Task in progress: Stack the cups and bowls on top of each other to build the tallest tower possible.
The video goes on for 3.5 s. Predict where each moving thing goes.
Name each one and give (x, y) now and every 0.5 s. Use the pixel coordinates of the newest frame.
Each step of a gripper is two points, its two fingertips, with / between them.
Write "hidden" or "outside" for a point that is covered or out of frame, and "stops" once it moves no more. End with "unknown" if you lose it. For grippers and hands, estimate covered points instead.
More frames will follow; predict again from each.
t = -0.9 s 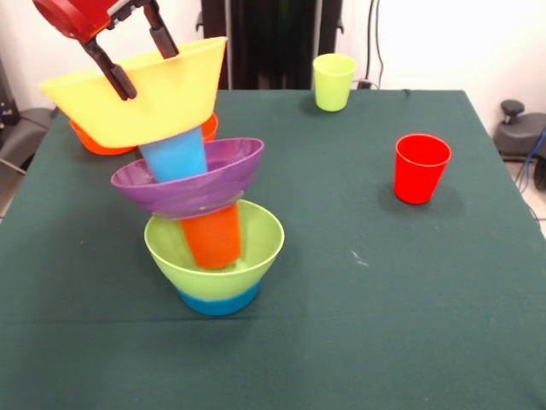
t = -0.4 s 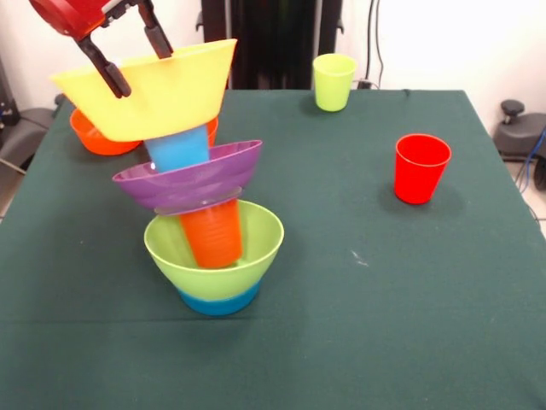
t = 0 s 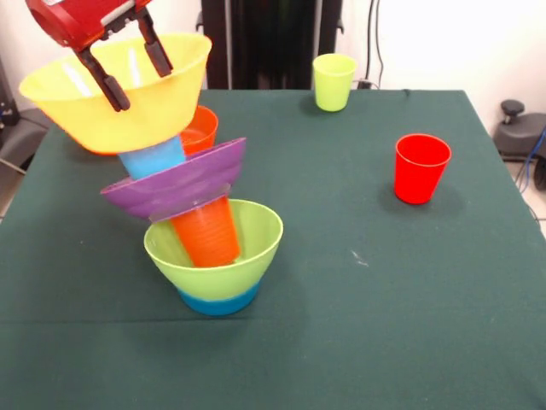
yellow bowl: (119, 94) (56, 141) (73, 156) stops
blue cup: (156, 163) (127, 190) stops
purple bowl: (177, 181) (151, 205) stops
orange cup: (206, 231) (191, 237) stops
gripper: (169, 77)/(137, 101) (186, 65)/(156, 88) (188, 53)/(157, 74) (196, 54)/(167, 76) (201, 51)/(172, 73) (204, 52)/(174, 74) (200, 51)/(171, 74) (182, 52)/(151, 74)

